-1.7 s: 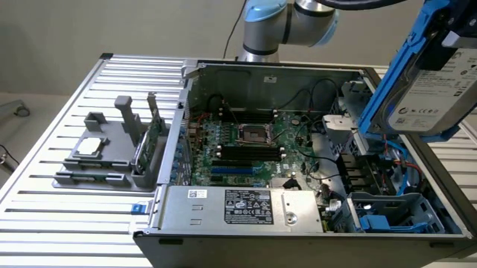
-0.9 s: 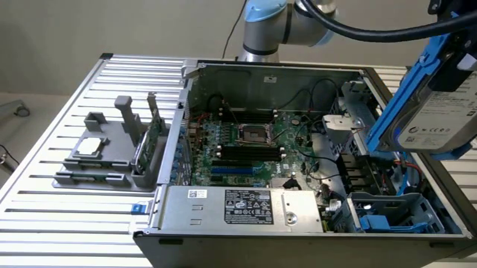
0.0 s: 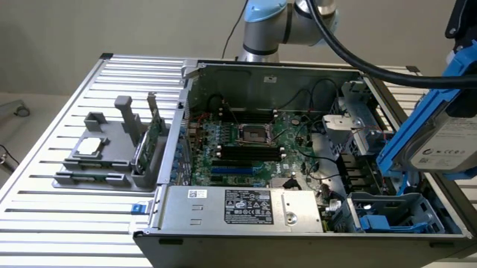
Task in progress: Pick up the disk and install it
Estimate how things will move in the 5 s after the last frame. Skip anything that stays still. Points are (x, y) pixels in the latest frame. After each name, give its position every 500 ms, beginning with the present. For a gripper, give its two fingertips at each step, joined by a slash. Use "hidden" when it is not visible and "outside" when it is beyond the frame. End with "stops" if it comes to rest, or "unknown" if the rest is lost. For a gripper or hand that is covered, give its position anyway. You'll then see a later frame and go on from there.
hard disk in blue caddy: (454, 119) (452, 129) (449, 137) (444, 141) (439, 146) (435, 151) (431, 152) stops
gripper: (440, 96)/(454, 113) (440, 108)/(454, 125) (435, 116)/(448, 133) (430, 122)/(442, 139) (425, 128)/(437, 145) (420, 134)/(431, 150) (416, 134)/(426, 150) stops

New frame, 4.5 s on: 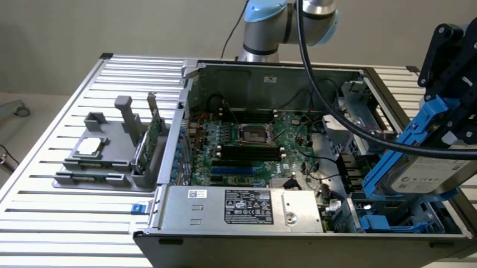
hard disk in blue caddy: (431, 152) (431, 152) (430, 153) (430, 153) (430, 153) (429, 154) (429, 154) (429, 155) (427, 157) (424, 160) (422, 162)
gripper: (415, 134)/(426, 150) (415, 134)/(426, 150) (415, 135)/(426, 151) (415, 135)/(426, 151) (415, 135)/(426, 151) (415, 135)/(426, 151) (415, 135)/(426, 151) (413, 136)/(424, 153) (410, 140)/(420, 157) (408, 143)/(418, 159) (406, 145)/(416, 161)

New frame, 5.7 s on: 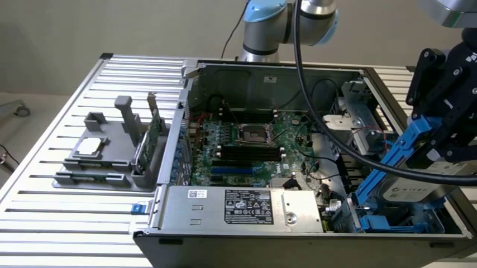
hard disk in blue caddy: (420, 166) (419, 168) (417, 169) (415, 171) (414, 173) (412, 174) (411, 175) (410, 176) (410, 177) (409, 178) (407, 180)
gripper: (405, 148)/(414, 164) (404, 150)/(413, 166) (402, 152)/(412, 168) (401, 154)/(410, 170) (400, 156)/(408, 172) (398, 157)/(407, 173) (397, 158)/(406, 174) (396, 160)/(404, 175) stops

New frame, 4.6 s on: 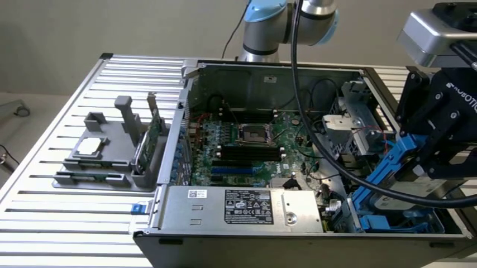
hard disk in blue caddy: (409, 178) (406, 181) (403, 184) (400, 187) (397, 190) (386, 208) (384, 211) stops
gripper: (394, 161)/(403, 177) (394, 161)/(402, 177) (394, 161)/(402, 177) (393, 162)/(402, 177) (392, 156)/(405, 182) (391, 154)/(406, 184) (391, 154)/(406, 184) (391, 154)/(406, 184) (394, 161)/(402, 177) (410, 167)/(411, 169) (425, 168)/(425, 168)

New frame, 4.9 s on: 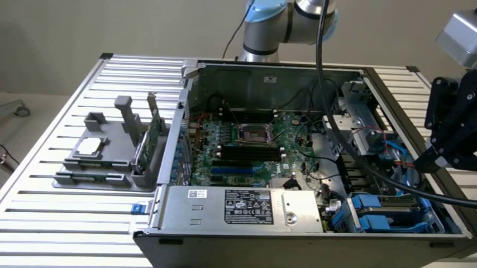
gripper: (423, 168)/(423, 168) (426, 168)/(426, 168) (426, 168)/(426, 168) (426, 168)/(426, 168) (426, 168)/(426, 168) (425, 167)/(427, 170) (421, 159)/(432, 177) (419, 155)/(434, 181) (418, 156)/(430, 183) (418, 158)/(427, 184) (417, 161)/(422, 186)

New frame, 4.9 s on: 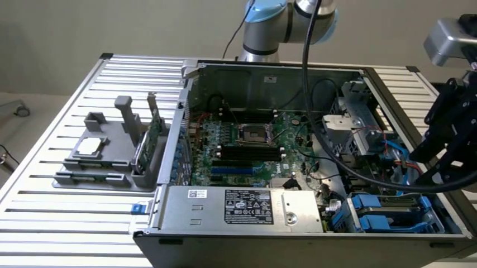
gripper: (417, 160)/(423, 185) (416, 163)/(419, 187) (415, 166)/(415, 188) (415, 168)/(412, 189) (414, 171)/(408, 191) (414, 173)/(405, 191) (414, 176)/(402, 192) (414, 178)/(400, 192) stops

